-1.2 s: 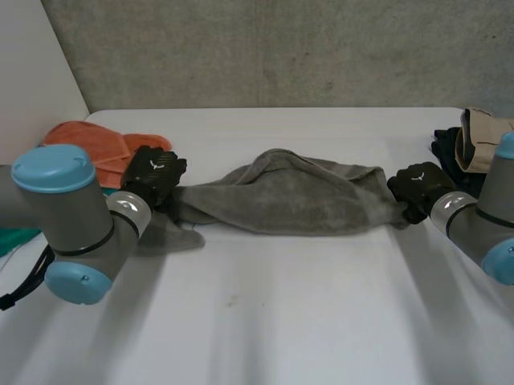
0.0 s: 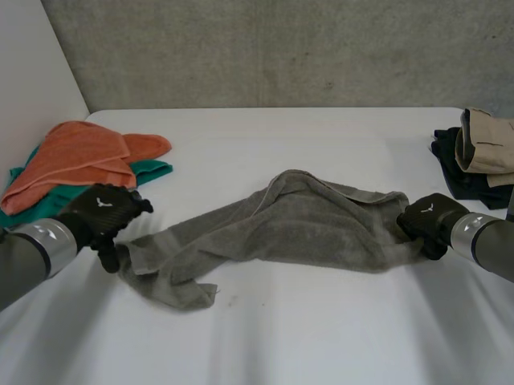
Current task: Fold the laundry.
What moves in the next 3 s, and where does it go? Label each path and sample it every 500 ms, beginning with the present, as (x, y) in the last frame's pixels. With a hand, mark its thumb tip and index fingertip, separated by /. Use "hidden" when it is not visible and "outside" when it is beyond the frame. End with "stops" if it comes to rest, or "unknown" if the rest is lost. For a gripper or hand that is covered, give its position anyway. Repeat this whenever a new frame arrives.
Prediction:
grey towel: (275, 233) (256, 225) (251, 190) (249, 170) (239, 168) (237, 114) (251, 132)
left black-gloved robot hand: (112, 268)/(150, 209) (137, 187)/(149, 168) (149, 67)/(155, 53) outside outside outside (124, 152)/(123, 141)
right black-gloved robot hand: (426, 252)/(408, 234) (429, 277)/(383, 242) (404, 237)/(365, 185) (362, 203)/(337, 150) (321, 210)/(293, 159) (368, 92)/(351, 67) (382, 115)/(370, 99)

